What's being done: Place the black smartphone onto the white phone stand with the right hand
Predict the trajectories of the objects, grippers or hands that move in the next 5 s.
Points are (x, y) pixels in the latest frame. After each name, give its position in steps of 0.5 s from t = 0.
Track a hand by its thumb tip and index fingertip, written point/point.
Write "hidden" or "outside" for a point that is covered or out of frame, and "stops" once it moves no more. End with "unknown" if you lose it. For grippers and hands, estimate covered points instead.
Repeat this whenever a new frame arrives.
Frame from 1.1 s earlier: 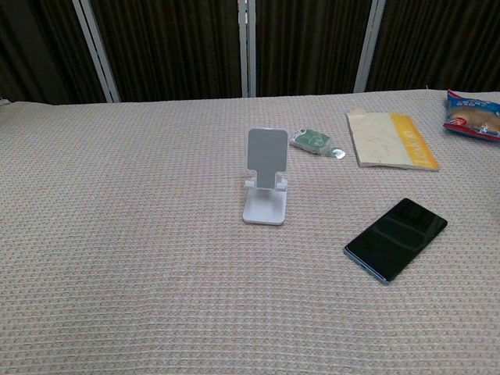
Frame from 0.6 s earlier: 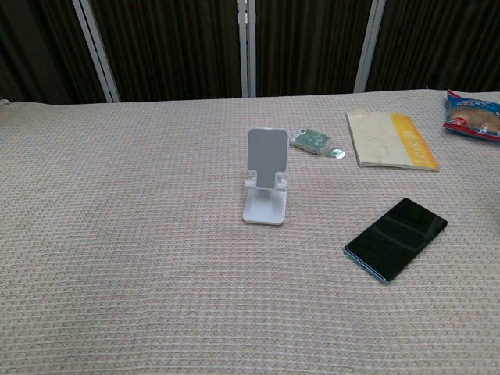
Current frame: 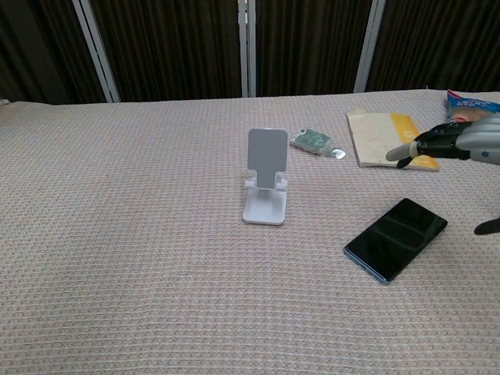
black smartphone: (396, 239) (396, 239) (396, 239) (403, 234) (379, 152) (307, 97) (285, 105) (283, 117) (281, 127) (272, 131) (265, 131)
right robot hand: (475, 231)/(387, 156) (435, 265)/(350, 220) (428, 260)/(354, 225) (425, 251)/(372, 219) (400, 173)/(354, 152) (332, 114)/(279, 101) (310, 114)/(257, 120) (308, 127)/(255, 138) (305, 136)/(254, 147) (301, 139)/(242, 152) (310, 133)/(236, 143)

